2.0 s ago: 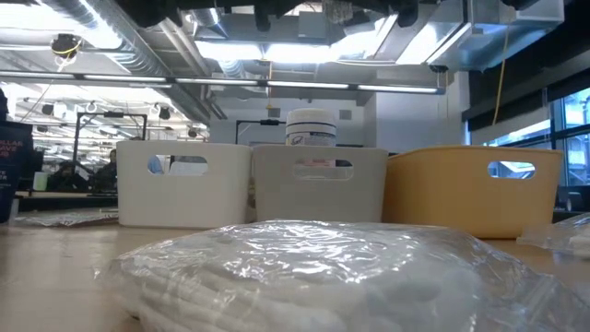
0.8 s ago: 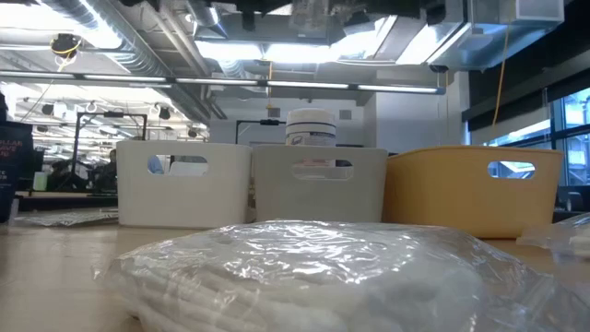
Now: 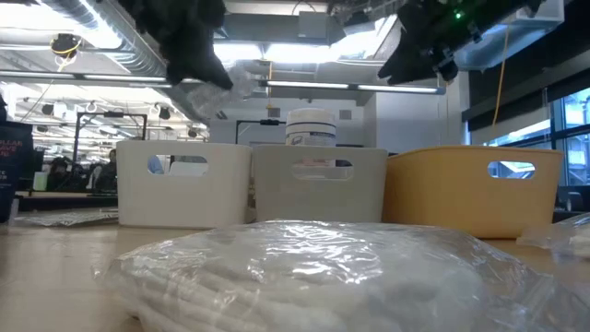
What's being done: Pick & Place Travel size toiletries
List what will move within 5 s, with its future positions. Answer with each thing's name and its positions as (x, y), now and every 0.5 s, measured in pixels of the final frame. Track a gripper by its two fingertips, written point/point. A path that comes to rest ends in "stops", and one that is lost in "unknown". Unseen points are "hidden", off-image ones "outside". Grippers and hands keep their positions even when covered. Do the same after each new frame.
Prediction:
small clear plastic packet: (222, 91) (202, 159) hidden hidden hidden hidden hidden hidden hidden hidden hidden
robot's left gripper: (229, 90)/(229, 90) (218, 146)/(218, 146) (213, 178)/(212, 178) (209, 132)/(205, 129) (191, 53)/(191, 47) (129, 34)/(123, 24) (110, 46)/(108, 35) (72, 68)/(73, 64) (18, 62)/(17, 57) (60, 60)/(58, 55) (129, 31)/(127, 26)
robot's right gripper: (380, 78)/(389, 84) (385, 90)/(395, 95) (386, 90)/(394, 95) (387, 95)/(395, 99) (387, 95)/(394, 98) (381, 85)/(387, 89) (385, 94)/(391, 97) (389, 101)/(394, 105) (389, 102)/(395, 105) (373, 62)/(373, 69) (401, 18)/(400, 18)

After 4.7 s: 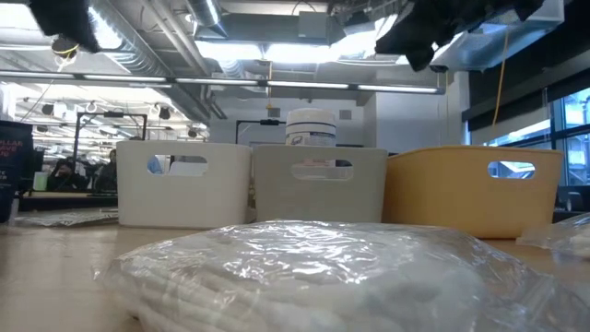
bag of cotton swabs: (575, 237) (575, 237) (575, 237) (575, 237) (576, 237) (575, 238) (570, 239) (568, 239) (565, 238) (562, 237) (559, 236)
robot's left gripper: (100, 49)/(98, 44) (135, 23)/(134, 18) (137, 23)/(135, 18) (139, 19)/(137, 13) (136, 16)/(134, 9) stops
robot's right gripper: (378, 45)/(376, 49) (422, 13)/(421, 15) (557, 52)/(556, 53) outside outside outside outside outside outside outside outside

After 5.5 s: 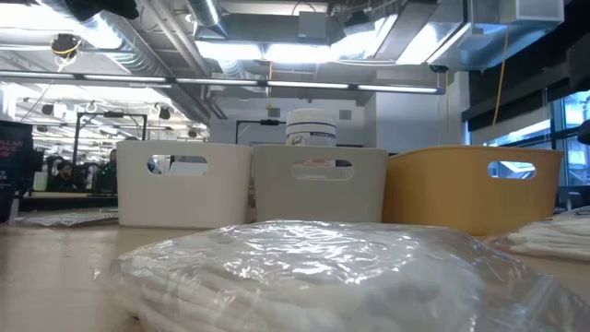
bag of cotton swabs: (558, 236) (556, 236) (551, 233) (558, 228) (575, 219) (494, 117) (379, 69) (318, 87) (308, 136) (315, 177) hidden
robot's right gripper: outside outside outside outside outside (520, 14)/(520, 14) (374, 26)/(374, 26) (310, 61)/(310, 61) (307, 109)/(307, 109) (307, 155)/(307, 156) (322, 117)/(319, 134)

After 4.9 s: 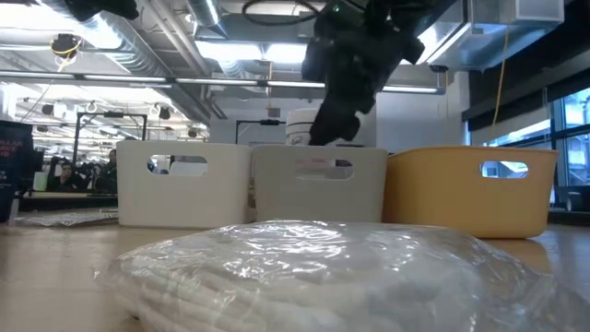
robot's left gripper: (136, 16)/(135, 10) (136, 16)/(135, 10) (159, 54)/(161, 51) (162, 90)/(170, 91) (174, 101)/(179, 100) (173, 135)/(177, 135) (173, 167)/(175, 167) (162, 174)/(166, 174) (154, 155)/(161, 157) (157, 156)/(165, 157) (163, 174)/(170, 173)
robot's right gripper: (312, 130)/(311, 143) (364, 68)/(360, 81) (380, 76)/(380, 79) (385, 90)/(388, 94) (388, 93)/(391, 97) stops

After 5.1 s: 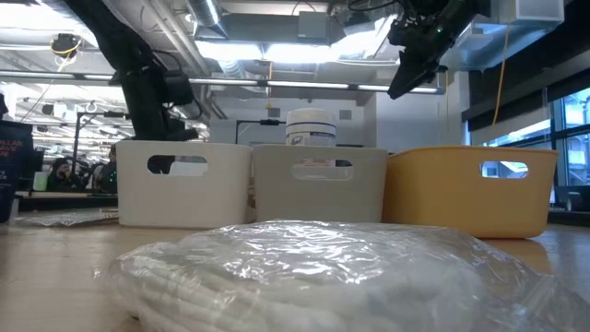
robot's left gripper: (160, 181)/(169, 180) (161, 194)/(175, 192) (159, 167)/(169, 164) (179, 127)/(187, 122) (170, 130)/(174, 125) (120, 106)/(125, 97) (65, 91)/(68, 76) outside outside outside outside

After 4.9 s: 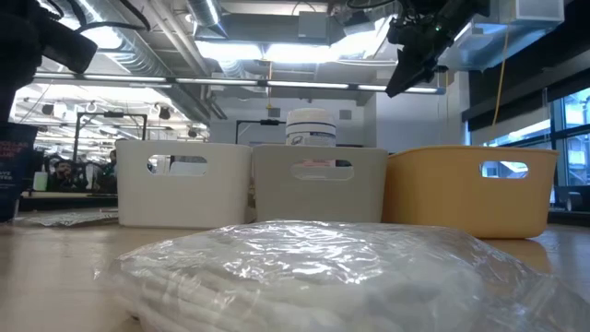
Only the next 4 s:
dark navy toiletry tube: (9, 171) (19, 156) (81, 104) (163, 50) (241, 36) (306, 35) (317, 23) stops
robot's left gripper: outside (2, 122)/(2, 122) (67, 73)/(67, 73) (134, 18)/(134, 18) (232, 37)/(232, 36) (287, 29)/(287, 29) (299, 21)/(299, 20) stops
robot's right gripper: (387, 93)/(389, 96) (380, 79)/(380, 84) (364, 40)/(361, 47) (343, 21)/(337, 34) (321, 12)/(314, 31) (309, 12)/(306, 27) (303, 4)/(300, 20) (299, 6)/(299, 12) (299, 8)/(299, 9)

